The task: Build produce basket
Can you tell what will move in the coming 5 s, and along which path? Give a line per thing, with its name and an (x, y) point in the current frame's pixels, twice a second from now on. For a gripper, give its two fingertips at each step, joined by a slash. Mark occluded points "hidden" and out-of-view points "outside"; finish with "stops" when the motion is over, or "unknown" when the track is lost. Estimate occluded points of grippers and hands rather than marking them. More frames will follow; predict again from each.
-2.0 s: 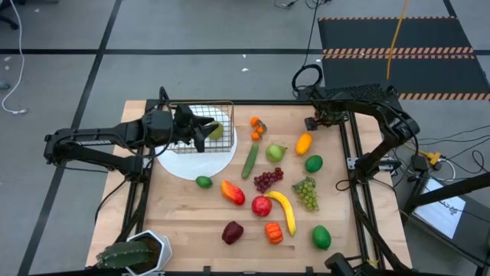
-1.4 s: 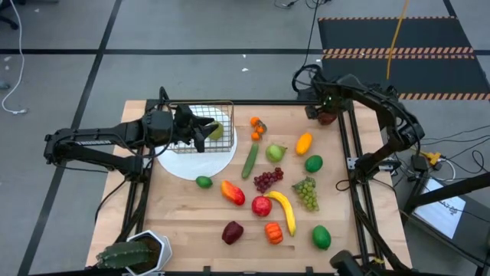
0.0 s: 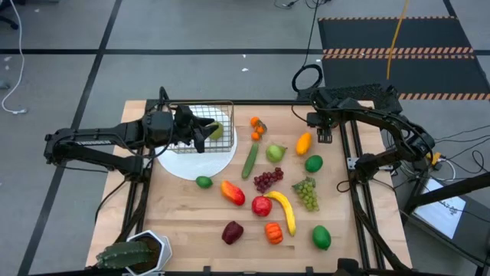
dark red apple: hidden hidden hidden (332, 120) (332, 120) (332, 120) (332, 120) (328, 119) (321, 117) (317, 115) (312, 113)
robot's right gripper: (319, 130)/(319, 121) (319, 126)/(319, 120) (322, 128)/(322, 122) (322, 122)/(323, 116) (318, 101)/(324, 99) (321, 110)/(338, 112) (322, 106)/(340, 111) (322, 113)/(340, 117) (317, 115)/(335, 118) (316, 119)/(332, 122) (308, 113)/(323, 115)

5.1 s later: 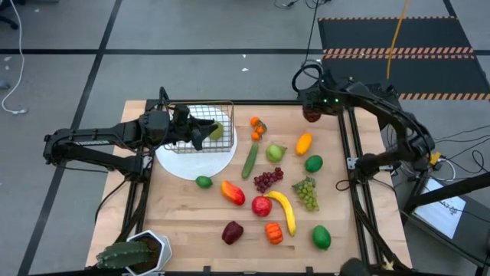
dark red apple: (312, 113) (285, 117) (266, 136) (264, 148) (266, 151) (267, 155) (267, 156) (267, 156) (267, 154) (267, 148) (267, 140)
robot's left gripper: (214, 122)/(218, 126) (217, 126)/(220, 129) (221, 135)/(223, 131) (238, 145)/(244, 137) (249, 152)/(256, 142) (248, 151)/(256, 143) (249, 153)/(256, 145) (255, 155)/(263, 148) (258, 155)/(264, 150) (259, 153)/(264, 148) (260, 144)/(264, 140)
robot's right gripper: (303, 110)/(317, 112) (279, 122)/(287, 113) (263, 144)/(268, 129) (263, 156)/(264, 139) (265, 160)/(265, 143) (266, 165)/(265, 148) (267, 165)/(265, 148) (266, 165)/(265, 148) (265, 163)/(264, 145) (265, 162)/(264, 144) (268, 155)/(268, 137)

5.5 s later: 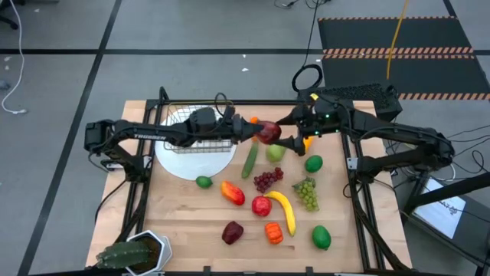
dark red apple: (268, 132) (258, 109) (237, 98) (220, 107) (219, 110) (220, 115) (216, 120) (211, 124) stops
olive green pear: hidden (214, 130) (214, 130) (214, 130) (214, 130) (214, 131) (215, 136) (215, 142) stops
robot's left gripper: (261, 132)/(263, 127) (255, 112)/(255, 108) (228, 95)/(230, 90) (209, 103)/(216, 101) (212, 108)/(220, 108) (212, 111)/(223, 112) (203, 99)/(215, 99) (207, 105)/(216, 104) (221, 135)/(227, 137) (247, 161)/(250, 167) (251, 174)/(256, 187)
robot's right gripper: (274, 142)/(276, 124) (289, 124)/(294, 108) (295, 115)/(302, 100) (291, 100)/(301, 93) (290, 94)/(299, 92) (287, 99)/(297, 97) (284, 108)/(294, 104) (284, 130)/(291, 123) (299, 149)/(305, 138) (309, 158)/(313, 146) (312, 159)/(317, 146)

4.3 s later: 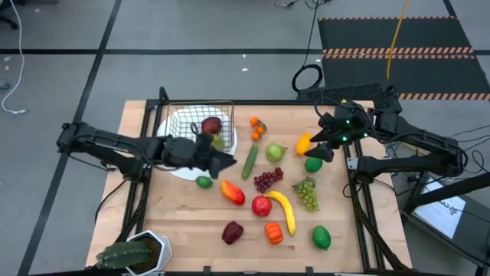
red-orange mango: (233, 192) (233, 192) (233, 192) (233, 192) (233, 192) (238, 188) (243, 184) (248, 180) (251, 165) (254, 149) (255, 143)
robot's left gripper: (234, 158)/(238, 162) (254, 171)/(258, 180) (240, 175)/(243, 194) (238, 180)/(234, 197) (230, 183)/(224, 201) (230, 185)/(225, 199) (231, 185)/(228, 197) (244, 175)/(246, 187) (245, 147)/(253, 154) (249, 144)/(257, 142) (249, 149)/(257, 143)
robot's right gripper: (305, 155)/(310, 142) (312, 158)/(316, 146) (312, 157)/(317, 147) (303, 140)/(311, 136) (291, 135)/(297, 135) (271, 141)/(277, 141) (271, 143)/(277, 139) (285, 136)/(291, 125) (291, 128)/(297, 114) stops

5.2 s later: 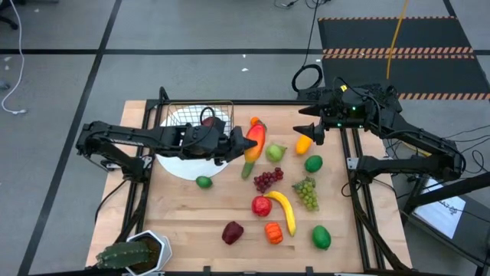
red-orange mango: (254, 143) (255, 139) (256, 135) (256, 136) (249, 138) (225, 133) (205, 129) (200, 129) (196, 129) (191, 133) (189, 134)
robot's left gripper: (249, 149)/(257, 143) (248, 143)/(256, 140) (248, 135)/(256, 141) (250, 132)/(255, 146) (246, 134)/(251, 148) (218, 130)/(224, 141) (192, 125)/(201, 134) (189, 126)/(198, 134) (187, 126)/(196, 134) (183, 123)/(198, 132) (199, 112)/(209, 119)
robot's right gripper: (293, 128)/(298, 112) (293, 128)/(298, 112) (293, 127)/(299, 113) (293, 122)/(299, 118) (291, 126)/(294, 124) (289, 126)/(290, 124) (287, 128)/(287, 128) (287, 138)/(287, 137) (296, 149)/(296, 149) (306, 147)/(306, 147) (299, 143)/(299, 143)

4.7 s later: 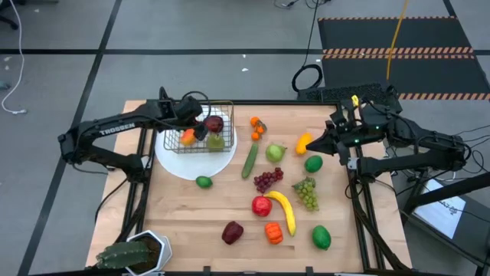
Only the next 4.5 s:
robot's left gripper: (190, 117)/(203, 126) (207, 117)/(214, 122) (209, 131)/(212, 134) (202, 148)/(203, 150) (201, 147)/(202, 148) (203, 142)/(204, 143) (204, 144)/(205, 145) (213, 148)/(214, 149) (221, 148)/(222, 149) (221, 148)/(222, 149)
robot's right gripper: (306, 148)/(306, 148) (294, 139)/(294, 139) (283, 141)/(283, 141) (275, 157)/(275, 157) (281, 174)/(281, 174) (288, 163)/(289, 157) (287, 151)/(287, 143) (288, 153)/(287, 146) (287, 156)/(285, 150) (286, 153)/(285, 150)

